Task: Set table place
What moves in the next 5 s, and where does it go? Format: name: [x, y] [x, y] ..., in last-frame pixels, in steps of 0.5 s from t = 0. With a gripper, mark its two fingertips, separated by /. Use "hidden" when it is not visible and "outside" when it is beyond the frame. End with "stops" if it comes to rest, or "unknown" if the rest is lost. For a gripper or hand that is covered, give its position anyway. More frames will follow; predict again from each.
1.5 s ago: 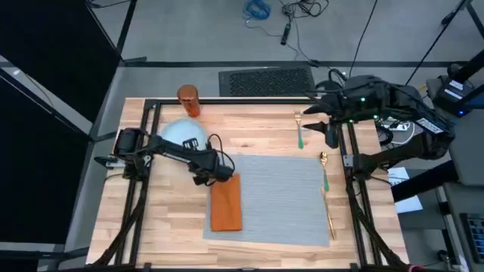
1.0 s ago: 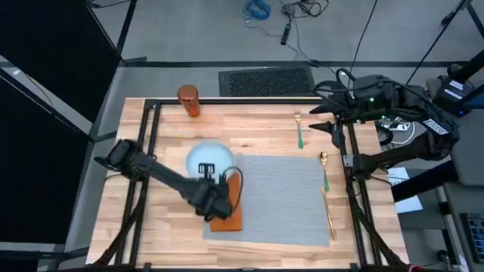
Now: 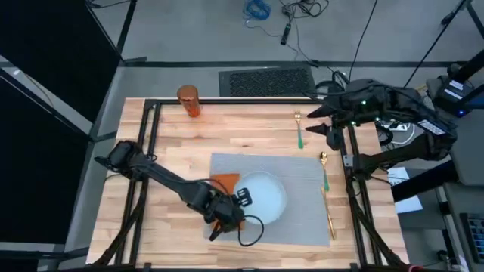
light blue plate: [260, 198] [265, 200] [270, 202] stops
left gripper: [241, 205]/[238, 207] [246, 204]/[242, 206] [250, 203]/[246, 205] [250, 204]/[246, 205] [251, 203]/[241, 206] [245, 189]/[235, 196] [233, 167]/[227, 178] [214, 154]/[213, 167] [195, 157]/[196, 168] [191, 165]/[192, 176] [188, 172]/[190, 183]
right gripper: [306, 116]/[305, 128] [306, 117]/[304, 130] [305, 119]/[303, 132] [305, 119]/[302, 132] [305, 119]/[302, 132] [302, 119]/[304, 130] [297, 119]/[305, 126] [293, 120]/[306, 124] [293, 122]/[306, 124] [294, 123]/[301, 123] [289, 123]/[293, 122]

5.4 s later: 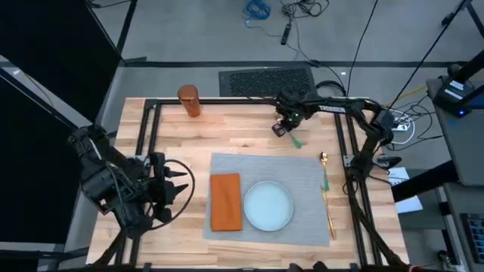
gold fork with green handle: [288, 129] [263, 118] [247, 132] [242, 134] [237, 131] [237, 131] [238, 135] [238, 138] [243, 142] [242, 151] [241, 155]
left gripper: [188, 173]/[189, 184] [191, 172]/[194, 184] [204, 157]/[211, 167] [212, 142]/[220, 150] [233, 134]/[241, 142] [234, 128]/[242, 138] [239, 134]/[244, 138] [244, 144]/[246, 145] [233, 140]/[239, 148] [234, 138]/[241, 152] [239, 143]/[245, 159]
right gripper: [281, 120]/[284, 121] [261, 116]/[261, 119] [244, 131]/[244, 133] [240, 133]/[240, 136] [235, 128]/[235, 131] [235, 129]/[235, 132] [236, 133]/[236, 135] [235, 134]/[235, 137] [240, 140]/[240, 142] [242, 150]/[242, 152] [241, 154]/[241, 156]

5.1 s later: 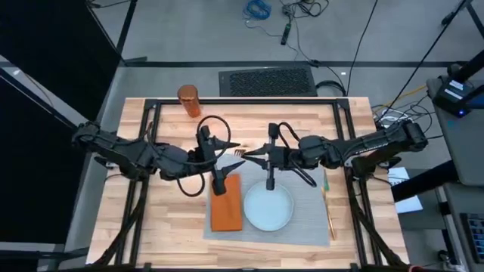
gold fork with green handle: [241, 156] [242, 158] [243, 159] [241, 161] [237, 162] [234, 164] [230, 167] [227, 176] [225, 190] [225, 198] [226, 203]
left gripper: [240, 144]/[246, 160] [242, 149]/[245, 159] [244, 153]/[245, 158] [243, 155]/[243, 158] [241, 157]/[240, 159] [238, 159]/[237, 161] [235, 164]/[234, 166] [234, 171]/[233, 174] [230, 179]/[230, 182] [228, 185]/[228, 187] [230, 190]/[229, 192]
right gripper: [241, 154]/[241, 156] [242, 154]/[242, 157] [242, 155]/[242, 158] [243, 153]/[242, 159] [244, 150]/[243, 161] [252, 150]/[251, 163] [271, 154]/[269, 167] [283, 158]/[280, 171] [289, 159]/[286, 171] [294, 155]/[290, 167] [299, 149]/[294, 161]

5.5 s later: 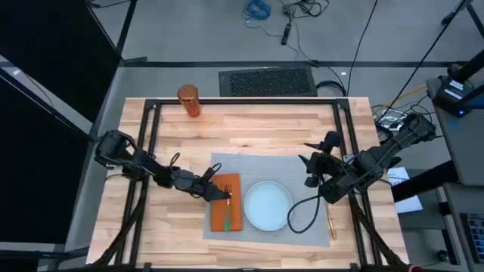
left gripper: [231, 195]/[230, 197] [231, 195]/[230, 197] [225, 189]/[224, 191] [225, 187]/[225, 190] [225, 187]/[225, 190] [227, 190]/[226, 193] [229, 191]/[228, 193] [228, 189]/[228, 192] [228, 187]/[228, 190] [214, 169]/[214, 176] [200, 152]/[200, 162]
right gripper: [303, 144]/[298, 155] [303, 144]/[298, 155] [303, 144]/[298, 156] [303, 144]/[298, 156] [304, 147]/[299, 159] [304, 148]/[299, 159] [303, 150]/[299, 162] [303, 151]/[299, 162] [302, 152]/[299, 163] [296, 146]/[290, 161] [289, 141]/[281, 159]

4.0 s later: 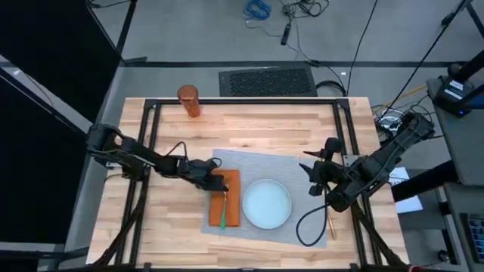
orange translucent cup: [190, 100] [190, 100] [190, 100] [190, 100] [190, 100] [190, 100] [190, 100] [190, 100] [192, 100] [194, 99] [202, 100]
left gripper: [228, 187]/[228, 190] [214, 169]/[214, 176] [200, 152]/[200, 162] [188, 135]/[186, 153] [191, 125]/[189, 153] [191, 109]/[190, 134] [191, 100]/[195, 121] [192, 97]/[198, 114] [193, 97]/[200, 112] [195, 97]/[202, 112] [201, 99]/[206, 116]
right gripper: [302, 152]/[299, 163] [296, 146]/[290, 161] [289, 141]/[281, 159] [277, 134]/[271, 156] [261, 142]/[261, 168] [258, 151]/[261, 175] [258, 157]/[262, 179] [259, 158]/[263, 180] [259, 158]/[263, 180] stops

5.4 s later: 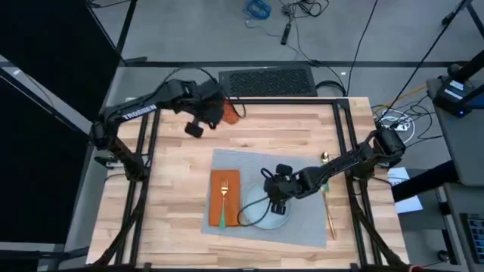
orange translucent cup: [225, 110] [246, 123] [254, 131] [252, 133] [249, 131] [247, 130] [247, 130] [248, 130] [250, 128] [254, 121] [256, 119]
left gripper: [221, 106]/[213, 128] [245, 120]/[235, 145] [256, 127]/[246, 149] [255, 128]/[250, 147] [251, 127]/[251, 145] [249, 127]/[252, 144] [247, 125]/[250, 147] [243, 126]/[238, 150] [237, 140]/[229, 165] [231, 140]/[227, 162] [223, 144]/[220, 160]
right gripper: [264, 171]/[267, 190] [280, 196]/[277, 212] [285, 200]/[278, 215] [282, 198]/[275, 213] [280, 198]/[273, 213] [279, 199]/[272, 213] [279, 197]/[272, 212] [283, 181]/[277, 193] [291, 174]/[292, 189] stops

